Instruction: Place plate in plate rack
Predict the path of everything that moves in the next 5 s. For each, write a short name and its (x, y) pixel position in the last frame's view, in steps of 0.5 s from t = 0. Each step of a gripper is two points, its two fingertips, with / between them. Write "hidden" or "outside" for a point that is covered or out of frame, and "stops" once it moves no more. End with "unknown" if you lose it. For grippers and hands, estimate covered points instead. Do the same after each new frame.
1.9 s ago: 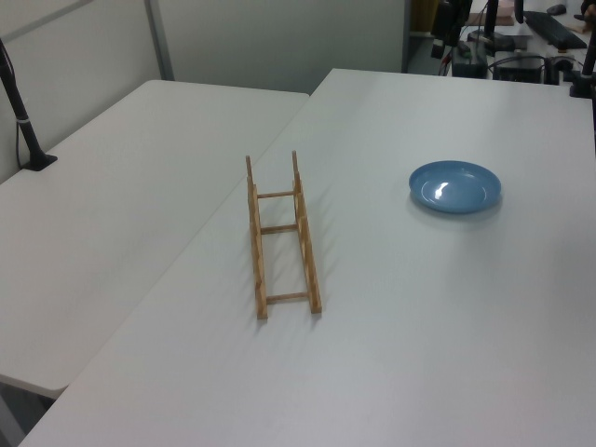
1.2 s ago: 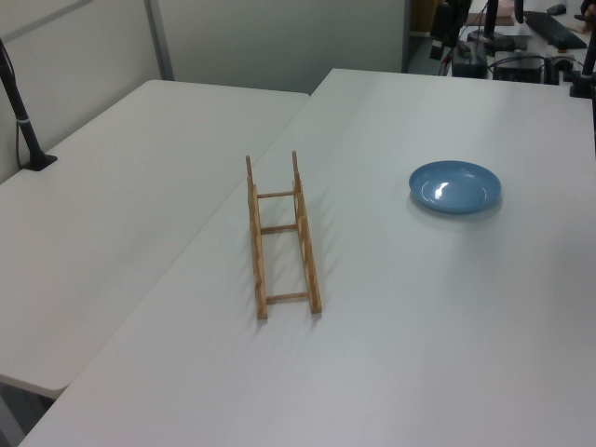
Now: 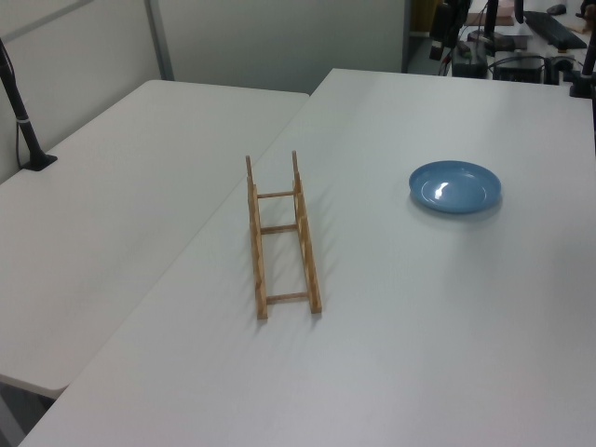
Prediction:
blue plate: (455, 187) (455, 187) (455, 187) (455, 187) (455, 187) (455, 187) (455, 187) (455, 187) (454, 187) (441, 185) (425, 174)
gripper: (449, 49)/(435, 60) (448, 50)/(434, 62) (448, 51)/(434, 62) (448, 51)/(434, 62) (449, 47)/(442, 62) (460, 52)/(460, 69) (454, 99)/(454, 118) (449, 140)/(447, 160) (449, 154)/(444, 172) (444, 165)/(443, 168) (435, 151)/(434, 153)

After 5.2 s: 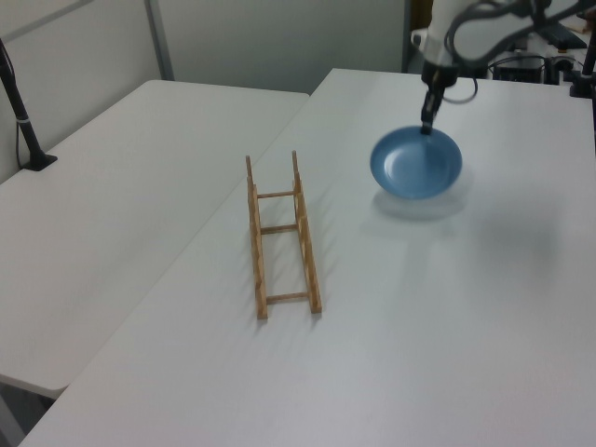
blue plate: (416, 163) (372, 110) (325, 85) (301, 91) (283, 108) (270, 130) (265, 138) (262, 139) (261, 147) (263, 156) (273, 173)
gripper: (427, 133)/(426, 134) (395, 83)/(394, 84) (358, 62)/(356, 63) (340, 71)/(338, 72) (325, 78)/(323, 79) (312, 107)/(310, 108) (309, 114)/(307, 115) (306, 115)/(304, 116) (306, 124)/(304, 125) (307, 135)/(305, 137) (317, 131)/(298, 141)

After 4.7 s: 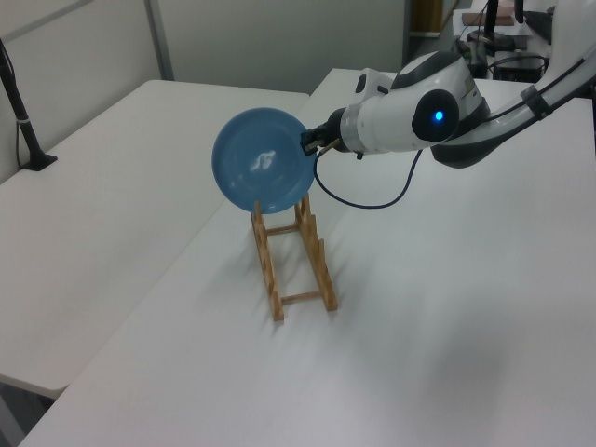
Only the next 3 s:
blue plate: (264, 161) (280, 182) stops
gripper: (308, 135)/(304, 138) (325, 126)/(294, 143) (331, 108)/(293, 119) (358, 87)/(317, 93) (417, 61)/(380, 72) (450, 40)/(427, 54) (456, 36)/(443, 52)

